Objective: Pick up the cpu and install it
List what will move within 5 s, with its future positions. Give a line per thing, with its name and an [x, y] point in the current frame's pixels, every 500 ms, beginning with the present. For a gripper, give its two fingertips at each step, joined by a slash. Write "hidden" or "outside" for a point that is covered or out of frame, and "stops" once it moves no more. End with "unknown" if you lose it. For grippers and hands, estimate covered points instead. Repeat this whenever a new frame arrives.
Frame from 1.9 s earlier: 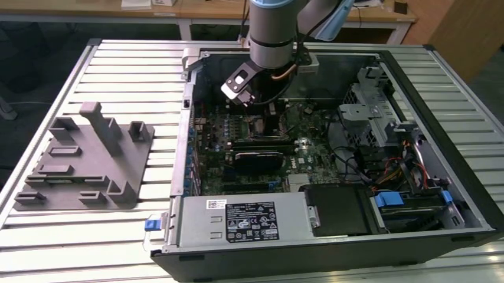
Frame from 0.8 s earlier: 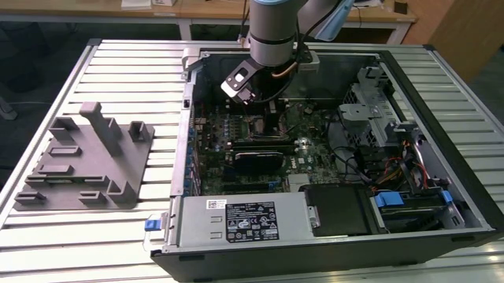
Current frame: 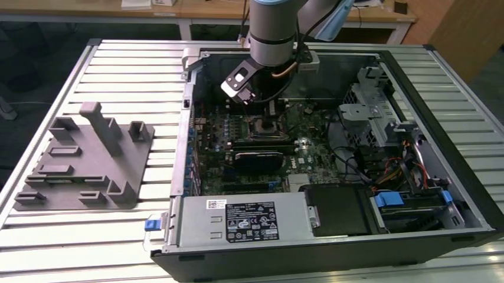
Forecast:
gripper: [267, 128]/[266, 121] [266, 125]/[266, 124] [266, 125]/[266, 125] [266, 126]/[266, 126] [266, 126]/[266, 126] [266, 127]/[266, 127] [266, 127]/[266, 127] [266, 126]/[266, 126] [267, 123]/[267, 123] [267, 119]/[267, 119] [268, 115]/[268, 115]

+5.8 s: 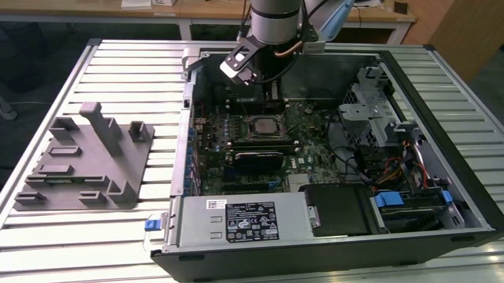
gripper: [268, 112]/[268, 112] [268, 112]/[268, 112] [268, 112]/[268, 112] [269, 110]/[269, 110] [269, 108]/[269, 108] [269, 108]/[269, 108] [273, 108]/[273, 108] [279, 108]/[279, 108] [286, 108]/[286, 107] [293, 108]/[293, 107] [301, 107]/[301, 107]

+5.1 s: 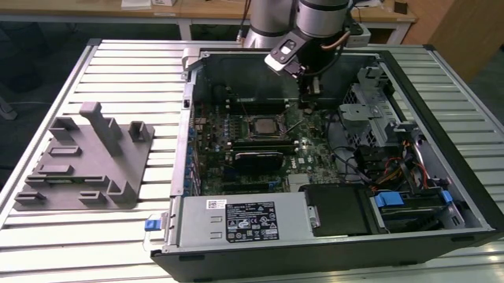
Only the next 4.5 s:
gripper: [302, 107]/[302, 107] [308, 107]/[308, 107] [310, 108]/[310, 108] [310, 110]/[310, 110] [310, 113]/[310, 113] [310, 113]/[310, 113] [307, 113]/[307, 113] [303, 113]/[303, 113] [299, 113]/[299, 113] [293, 113]/[293, 113]

